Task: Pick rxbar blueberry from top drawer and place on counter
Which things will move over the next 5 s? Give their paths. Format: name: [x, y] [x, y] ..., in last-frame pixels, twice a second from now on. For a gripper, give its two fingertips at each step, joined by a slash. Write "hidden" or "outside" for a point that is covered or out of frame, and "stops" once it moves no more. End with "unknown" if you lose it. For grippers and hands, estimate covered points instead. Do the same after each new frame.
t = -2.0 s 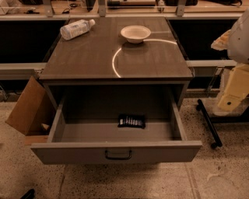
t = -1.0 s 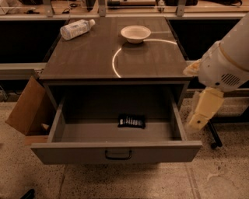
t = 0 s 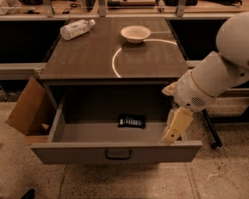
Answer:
robot gripper with yellow fingers: [166, 143]/[163, 91] [159, 141]/[158, 94] [154, 140]/[155, 94] [150, 137]/[151, 94] [146, 134]/[147, 93] [139, 134]/[141, 96] [137, 136]/[140, 96] [134, 137]/[136, 99] [131, 139]/[133, 102] [129, 138]/[130, 105] [127, 136]/[129, 110]

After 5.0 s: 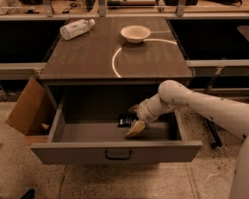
dark blue rxbar snack bar: [132, 121] [132, 122] [132, 123] [137, 120] [141, 117] [146, 112] [153, 101] [156, 92] [155, 83] [153, 74] [149, 65]
robot gripper with yellow fingers: [127, 136]/[129, 110] [127, 131]/[128, 112] [126, 127]/[127, 115] [130, 124]/[131, 111] [134, 122]/[135, 108] [139, 117]/[140, 103] [147, 107]/[147, 92] [150, 98]/[150, 82] [148, 89]/[149, 73] [147, 80]/[148, 63] [141, 70]/[143, 54]

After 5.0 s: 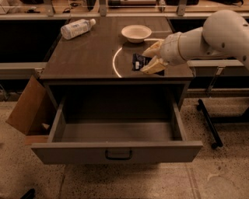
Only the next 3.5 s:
dark blue rxbar snack bar: [149, 65] [143, 59] [140, 55] [139, 56] [137, 59] stops
robot gripper with yellow fingers: [141, 70]/[143, 54] [135, 63]/[139, 49] [133, 58]/[137, 44] [132, 59]/[141, 38] [134, 65]/[147, 30] [141, 66]/[154, 24] [153, 63]/[166, 19] [159, 63]/[174, 17]

